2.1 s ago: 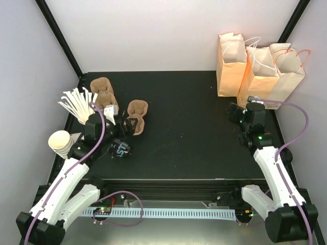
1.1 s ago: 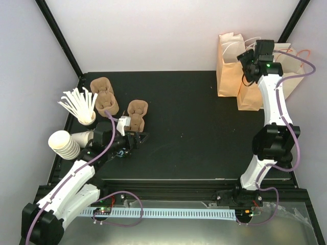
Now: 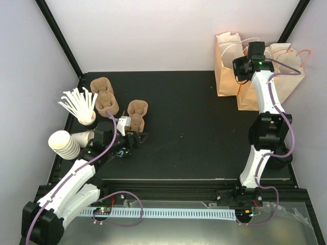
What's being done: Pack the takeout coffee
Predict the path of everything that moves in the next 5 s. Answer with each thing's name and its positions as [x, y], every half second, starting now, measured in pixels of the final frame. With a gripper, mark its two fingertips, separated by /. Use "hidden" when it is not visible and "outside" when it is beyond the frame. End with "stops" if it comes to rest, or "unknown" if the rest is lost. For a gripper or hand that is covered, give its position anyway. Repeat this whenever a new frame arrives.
brown paper bag with white handles: [229, 65] [209, 81] [190, 97] [182, 84] [179, 94] [176, 96] [171, 97] [177, 95] [179, 94] [177, 95] [174, 96]
left gripper: [148, 134]/[143, 141] [148, 132]/[142, 140] [147, 130]/[142, 139] [142, 126]/[138, 135] [137, 126]/[134, 135] [135, 126]/[132, 135] [137, 127]/[134, 135] [141, 129]/[138, 137] [142, 126]/[138, 134] [142, 126]/[137, 132] [142, 125]/[137, 131]
right gripper: [234, 62]/[236, 65] [224, 77]/[225, 80] [213, 92]/[215, 95] [201, 82]/[204, 89] [196, 80]/[203, 95] [199, 85]/[208, 97] [202, 111]/[201, 119] [199, 122]/[201, 133] [187, 134]/[193, 144] [185, 138]/[192, 149] [185, 138]/[192, 149]

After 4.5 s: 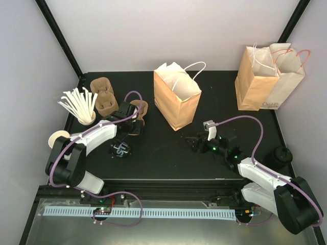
brown pulp two-cup carrier: [136, 117] [135, 117] [135, 117] [136, 117] [138, 116] [138, 116] [138, 116] [136, 117] [137, 121] [146, 128] [149, 133]
brown pulp two-cup carrier: [136, 118] [135, 118] [135, 118] [136, 118] [138, 117] [138, 117] [138, 117] [136, 118] [138, 122] [147, 129] [150, 134]
left gripper: [142, 126]/[137, 132] [142, 125]/[137, 131] [142, 125]/[136, 130] [141, 124]/[137, 129] [141, 124]/[137, 127] [141, 124]/[137, 127] [141, 124]/[138, 127] [141, 125]/[138, 128] [141, 128]/[139, 130] [143, 134]/[142, 137] [148, 140]/[147, 142]
right gripper: [185, 138]/[192, 149] [186, 138]/[192, 149] [186, 138]/[193, 150] [186, 138]/[193, 150] [186, 138]/[193, 150] [186, 138]/[193, 150] [186, 138]/[193, 150] [186, 139]/[192, 150] [178, 140]/[185, 150] [163, 143]/[169, 151] [154, 144]/[157, 149]

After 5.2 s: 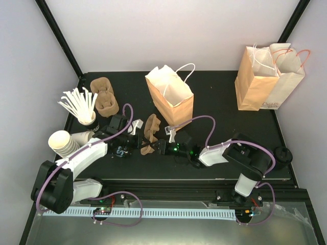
brown pulp two-cup carrier: [150, 134] [149, 134] [147, 134] [144, 137] [144, 138] [144, 139] [144, 139] [144, 138] [145, 138] [147, 139] [149, 140]
brown pulp two-cup carrier: [151, 135] [150, 135] [148, 135] [145, 137] [145, 139] [144, 139] [144, 139] [145, 139] [145, 138] [148, 140] [150, 141]
left gripper: [149, 142]/[148, 144] [149, 142]/[148, 144] [148, 141]/[147, 143] [143, 133]/[142, 137] [143, 133]/[140, 139] [145, 136]/[140, 143] [145, 138]/[141, 143] [145, 140]/[142, 142] stops
right gripper: [151, 144]/[153, 149] [151, 145]/[154, 149] [152, 145]/[155, 150] [159, 146]/[161, 151] [161, 146]/[162, 151] [160, 145]/[162, 150] [158, 144]/[159, 150] [157, 144]/[159, 149] [152, 143]/[155, 149] [149, 145]/[153, 151] [147, 147]/[151, 153]

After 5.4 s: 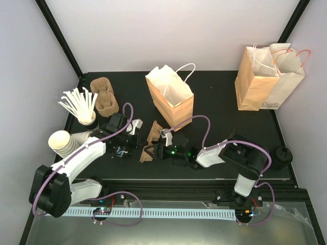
left gripper: [146, 142]/[145, 144] [148, 142]/[147, 144] [148, 142]/[147, 144] [146, 141]/[145, 143] [144, 139]/[143, 142] [145, 138]/[143, 143] [152, 142]/[148, 147] [156, 144]/[151, 150] [157, 145]/[152, 151] [161, 148]/[155, 152] [159, 148]/[154, 154]
right gripper: [145, 148]/[150, 155] [149, 150]/[153, 155] [152, 150]/[155, 155] [155, 150]/[157, 154] [157, 150]/[160, 155] [159, 152]/[161, 156] [163, 150]/[165, 155] [167, 149]/[169, 155] stops

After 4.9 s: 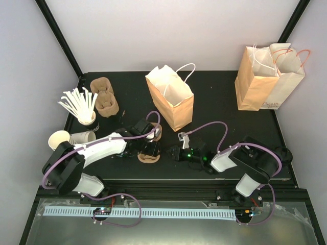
brown pulp two-cup carrier: [150, 142] [149, 142] [153, 140] [153, 140] [153, 140] [153, 141] [153, 141] [153, 142] [153, 142] [151, 140] [144, 131]
left gripper: [159, 148]/[154, 154] [158, 148]/[153, 153] [160, 146]/[155, 151] [162, 146]/[156, 151] [162, 145]/[157, 150] [161, 143]/[157, 148] [160, 144]/[156, 147] [158, 144]/[156, 147] [157, 144]/[155, 146] [156, 142]/[154, 144] [150, 135]/[148, 137]
right gripper: [167, 150]/[169, 155] [167, 151]/[169, 156] [163, 150]/[165, 155] [165, 152]/[167, 157] [170, 153]/[171, 158] [169, 153]/[170, 158] [165, 151]/[166, 156] [161, 149]/[162, 154] [157, 148]/[159, 152] stops

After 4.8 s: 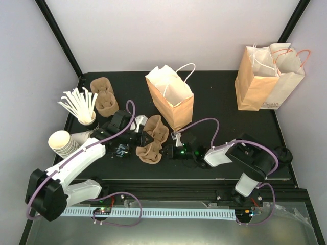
brown paper bag with white handles: [171, 97] [171, 97] [167, 93] [164, 90] stops
brown pulp two-cup carrier: [149, 136] [134, 120] [127, 119] [128, 124] [145, 144] [162, 152] [168, 153] [171, 153] stops
brown pulp two-cup carrier: [155, 144] [153, 143] [142, 135] [137, 130] stops
black cup with blue lettering: [121, 149] [121, 149] [115, 151] [112, 153] [114, 152] hidden hidden [115, 148] stops
left gripper: [154, 139]/[152, 141] [142, 126]/[140, 128] [135, 126]/[134, 128] [136, 131]/[134, 133] [151, 149]/[150, 152] [166, 153]/[163, 157] [162, 141]/[159, 149] [149, 125]/[145, 137] [139, 121]/[135, 134] [136, 122]/[132, 135] [134, 124]/[130, 137]
right gripper: [159, 150]/[161, 153] [153, 146]/[154, 148] [141, 136]/[142, 138] [142, 132]/[146, 140] [170, 145]/[175, 154] [195, 140]/[196, 150] [192, 134]/[195, 145] [185, 134]/[190, 145] [169, 150]/[180, 158] [168, 159]/[179, 164] [167, 158]/[178, 162]

